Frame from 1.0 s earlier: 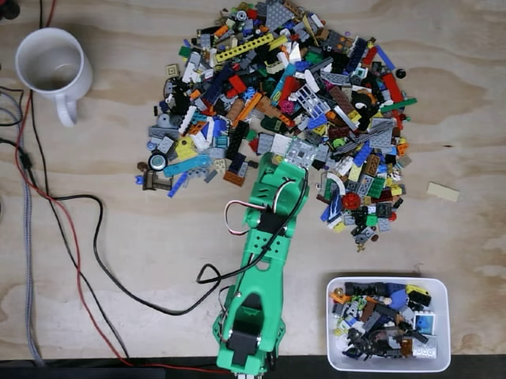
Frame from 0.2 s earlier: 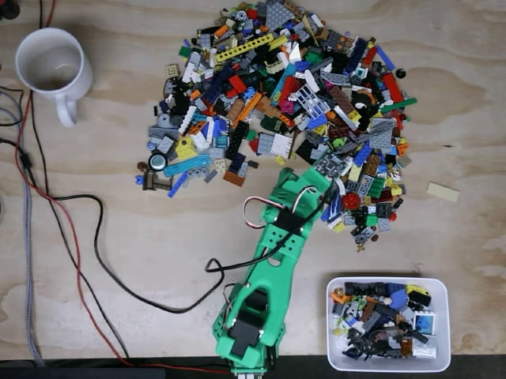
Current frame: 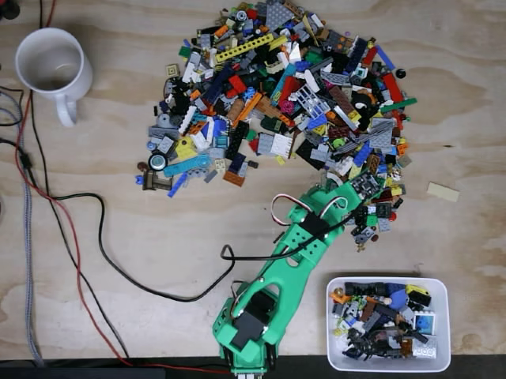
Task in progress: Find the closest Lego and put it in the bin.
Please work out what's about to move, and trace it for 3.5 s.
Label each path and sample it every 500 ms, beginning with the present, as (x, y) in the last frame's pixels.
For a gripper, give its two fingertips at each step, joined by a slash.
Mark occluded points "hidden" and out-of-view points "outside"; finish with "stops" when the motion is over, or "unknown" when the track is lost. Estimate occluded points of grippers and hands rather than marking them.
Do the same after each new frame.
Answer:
round red Lego piece: hidden (351, 201) hidden hidden (362, 205) stops
gripper: (325, 218)/(320, 207) (323, 239)/(320, 229) (331, 228)/(331, 226) (342, 211)/(342, 210) (382, 317)/(382, 316) (394, 305)/(397, 283) (327, 199)/(314, 184) (279, 186)/(263, 176)

